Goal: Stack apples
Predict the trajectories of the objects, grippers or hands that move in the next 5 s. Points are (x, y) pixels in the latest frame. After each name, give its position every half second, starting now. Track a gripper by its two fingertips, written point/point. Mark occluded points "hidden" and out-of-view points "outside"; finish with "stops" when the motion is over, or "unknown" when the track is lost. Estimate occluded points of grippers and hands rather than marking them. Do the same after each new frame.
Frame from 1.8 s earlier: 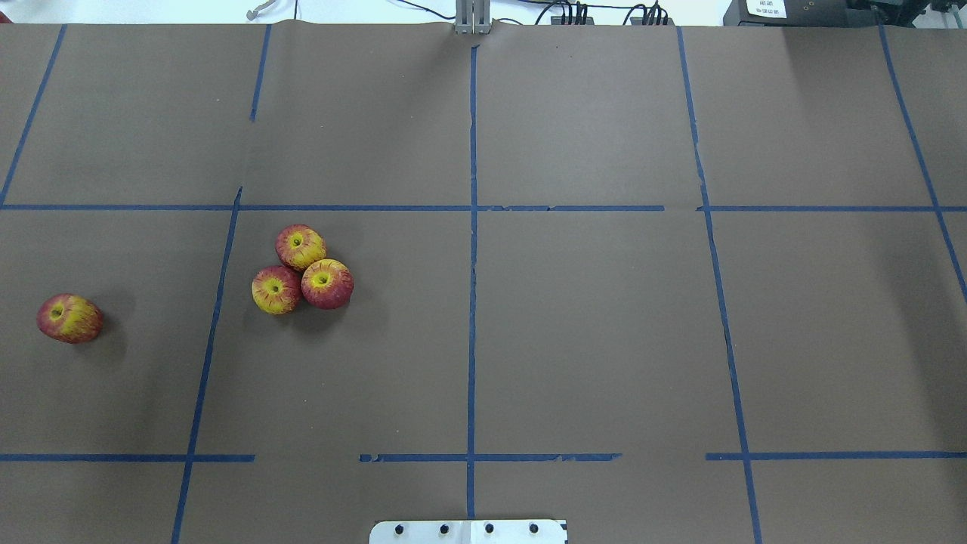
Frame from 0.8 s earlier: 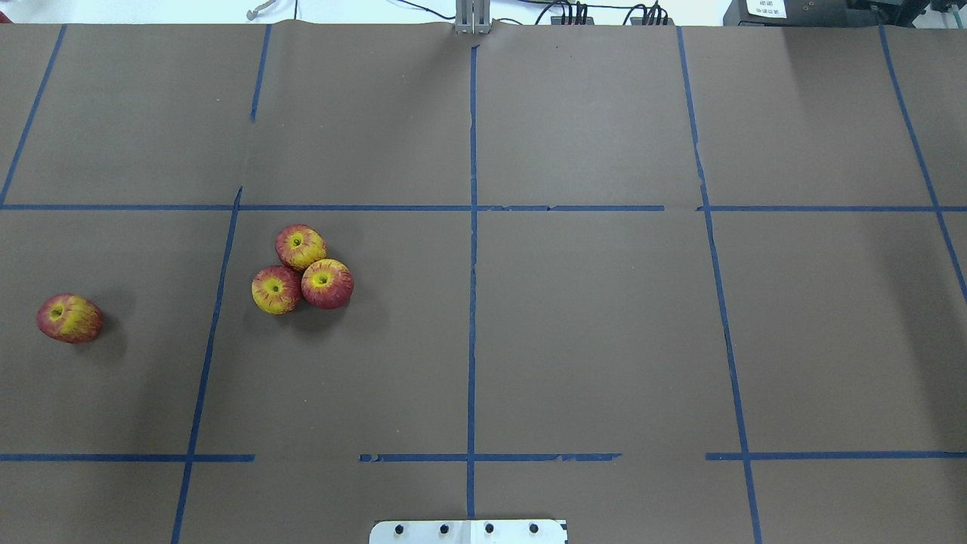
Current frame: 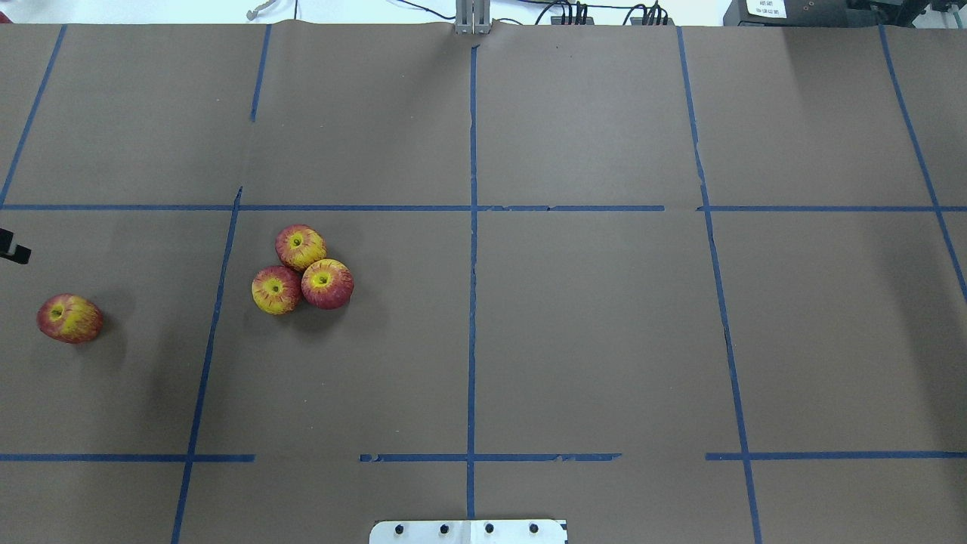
red-yellow apple: (70, 319) (70, 319) (70, 319) (71, 318) (77, 315) (131, 276) (216, 253) (264, 258) (279, 263) (281, 263) (288, 267)
robot's left gripper: outside/(21, 256) (18, 282)/(72, 280) (33, 298)/(87, 298) (41, 319)/(95, 319) (54, 325)/(96, 326) (109, 291)/(151, 289) (212, 254)/(256, 243) (257, 281)/(301, 269) (261, 278)/(306, 267) (265, 279)/(310, 268) (272, 281)/(317, 271)

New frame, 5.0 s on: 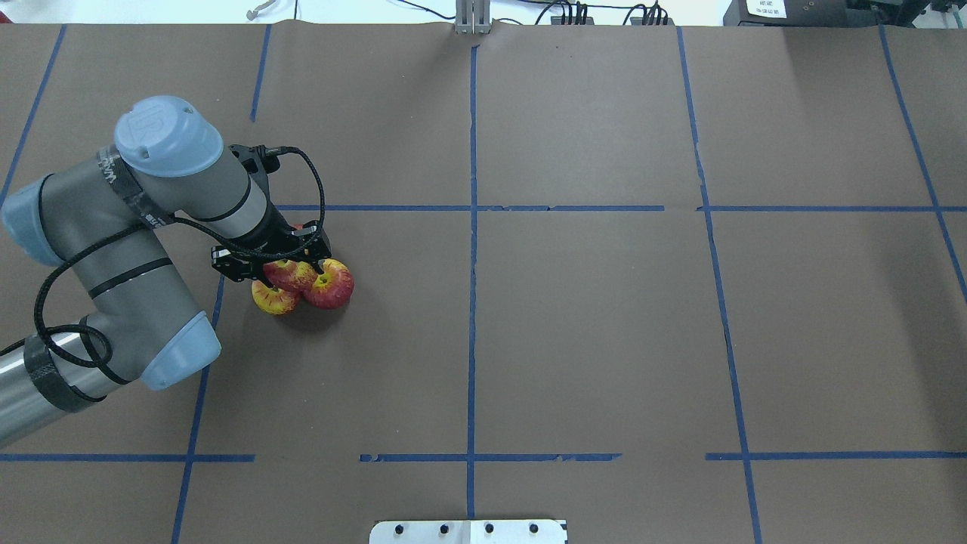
robot's left gripper: (273, 282)/(317, 271) (274, 284)/(319, 274) (271, 283)/(316, 273) (263, 278)/(320, 266) (246, 259)/(305, 249) (162, 207)/(226, 204) outside/(40, 194) outside outside outside outside

